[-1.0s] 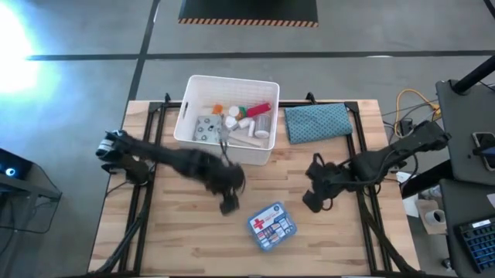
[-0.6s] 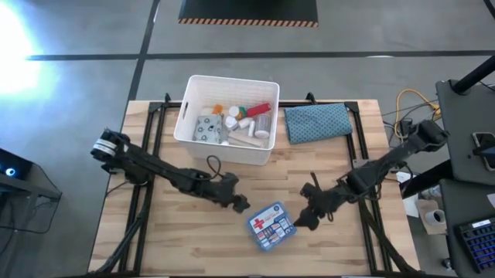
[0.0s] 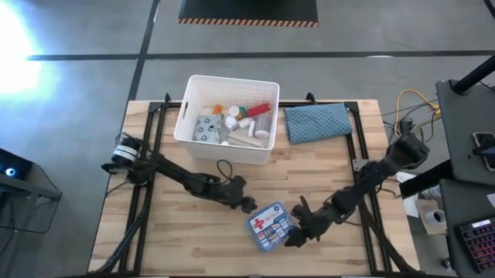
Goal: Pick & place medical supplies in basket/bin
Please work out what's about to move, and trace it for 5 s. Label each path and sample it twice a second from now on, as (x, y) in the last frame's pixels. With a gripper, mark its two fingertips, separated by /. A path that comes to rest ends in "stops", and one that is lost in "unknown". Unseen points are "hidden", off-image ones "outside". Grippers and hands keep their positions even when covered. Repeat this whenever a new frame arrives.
blue first aid kit: (271, 226) (270, 228) (269, 229) (269, 225) (268, 221) (244, 186) (220, 150) (202, 121) (207, 118) (211, 116) (211, 116)
robot's left gripper: (249, 202)/(257, 206) (260, 214)/(267, 220) (262, 219)/(269, 225) (269, 218)/(274, 225) (267, 217)/(270, 221) (249, 152)/(253, 156) (222, 93)/(228, 93) (194, 91)/(207, 94) (216, 97)/(226, 105) (252, 154)/(257, 168) (244, 163)/(243, 175)
robot's right gripper: (285, 246)/(293, 240) (276, 248)/(285, 246) (275, 236)/(284, 235) (274, 233)/(284, 231) (276, 233)/(283, 227) (291, 227)/(299, 218) (288, 216)/(296, 208) (290, 216)/(298, 208) (291, 211)/(296, 201) (314, 210)/(304, 197) (325, 208)/(314, 195)

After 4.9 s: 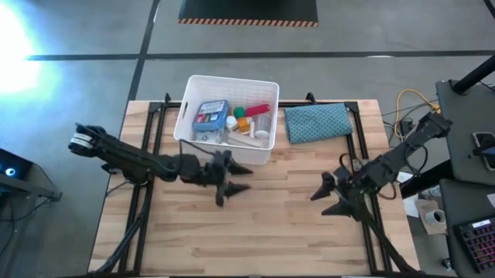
robot's left gripper: (251, 171)/(250, 184) (205, 153)/(202, 164) (192, 153)/(189, 162) (193, 151)/(193, 160) (193, 150)/(195, 156) (196, 153)/(198, 160) (197, 156)/(201, 163) stops
robot's right gripper: (321, 214)/(311, 201) (339, 187)/(327, 173) (337, 171)/(330, 155) (331, 170)/(326, 156) (323, 184)/(316, 170) (323, 176)/(316, 161) (315, 174)/(311, 161) stops

